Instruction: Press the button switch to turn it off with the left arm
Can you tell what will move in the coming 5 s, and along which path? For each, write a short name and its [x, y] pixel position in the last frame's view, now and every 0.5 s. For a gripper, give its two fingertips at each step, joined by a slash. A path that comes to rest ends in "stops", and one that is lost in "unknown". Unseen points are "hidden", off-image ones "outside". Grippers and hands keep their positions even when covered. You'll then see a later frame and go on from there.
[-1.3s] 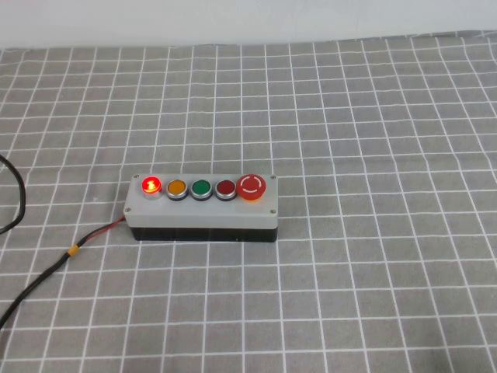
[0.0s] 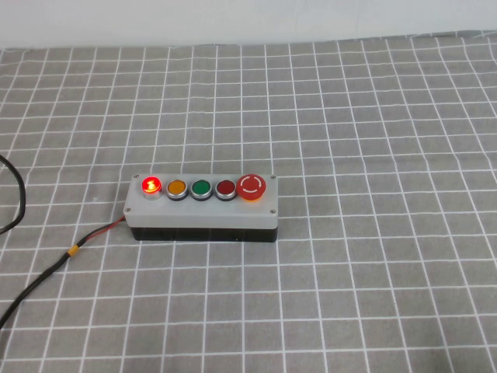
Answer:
left gripper: outside outside outside [96, 202]/[101, 198] [127, 181]/[132, 178] [139, 179]/[144, 176] [144, 182]/[149, 180] [147, 184]/[152, 182] [138, 171]/[143, 168] [102, 137]/[103, 129] [59, 230]/[57, 221]

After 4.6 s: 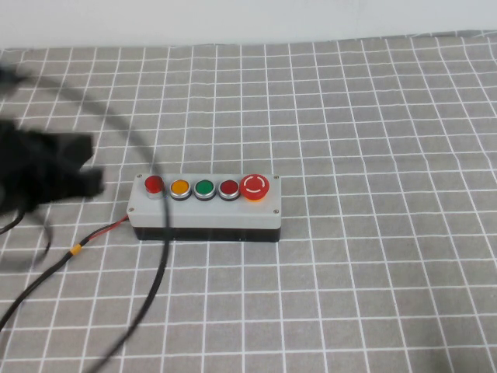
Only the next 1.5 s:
left gripper: [90, 148]/[90, 138] [51, 250]/[48, 242] [18, 243]/[14, 235] outside

